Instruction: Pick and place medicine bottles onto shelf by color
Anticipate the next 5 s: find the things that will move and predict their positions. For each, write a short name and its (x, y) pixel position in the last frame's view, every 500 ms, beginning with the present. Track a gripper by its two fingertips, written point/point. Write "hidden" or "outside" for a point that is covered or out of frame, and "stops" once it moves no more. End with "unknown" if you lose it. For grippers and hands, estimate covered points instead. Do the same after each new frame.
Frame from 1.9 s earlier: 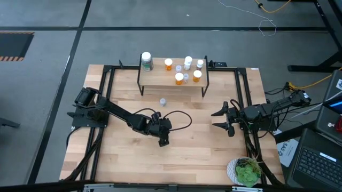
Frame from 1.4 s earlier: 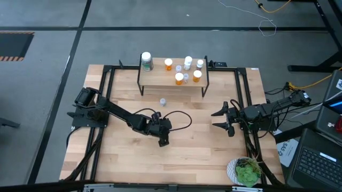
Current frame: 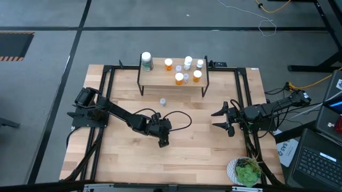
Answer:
small clear vial with pale cap: hidden hidden hidden hidden (166, 111) hidden hidden hidden hidden (154, 76) (154, 76)
robot's left gripper: (168, 126)/(170, 133) (168, 126)/(170, 133) (168, 126)/(170, 132) (168, 127)/(170, 131) (169, 109)/(171, 114) (157, 74)/(159, 78) (154, 73)/(157, 76) (153, 72)/(157, 76) (159, 67)/(163, 73) (165, 98)/(166, 105) (160, 107)/(161, 115)

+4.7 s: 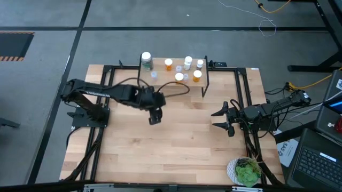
robot's left gripper: (161, 103)/(162, 111) (160, 109)/(162, 116) (160, 104)/(164, 110) (157, 106)/(161, 112) (157, 107)/(161, 113) (159, 108)/(163, 113) (158, 102)/(163, 109) (158, 98)/(163, 106) (159, 98)/(164, 105) (159, 97)/(165, 103) (161, 96)/(167, 102)

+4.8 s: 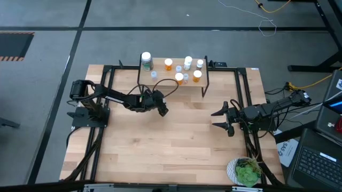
small clear vial with pale cap: (163, 102) (163, 102) (163, 102) (163, 102) hidden (166, 108) (166, 108) (166, 109) stops
robot's left gripper: (161, 97)/(166, 103) (161, 97)/(167, 103) (162, 98)/(167, 104) (163, 99)/(166, 103) (164, 104)/(167, 108) (166, 108)/(169, 113) stops

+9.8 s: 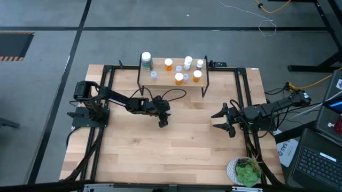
small clear vial with pale cap: (168, 112) (171, 98) hidden hidden hidden hidden (167, 76) stops
robot's left gripper: (170, 110)/(171, 114) (174, 101)/(176, 105) (168, 74)/(170, 78) (170, 73)/(171, 77) (169, 72)/(171, 77) (170, 68)/(173, 74) (164, 57)/(168, 63) (145, 76)/(148, 83) (144, 86)/(146, 93) (142, 95)/(144, 102) (140, 99)/(141, 105)
robot's right gripper: (213, 126)/(211, 118) (213, 126)/(211, 118) (213, 126)/(211, 118) (213, 126)/(211, 118) (213, 126)/(211, 118) (213, 125)/(211, 118) (213, 126)/(211, 117) (213, 125)/(211, 117) (215, 128)/(212, 120) (217, 123)/(214, 114) (216, 111)/(216, 102)

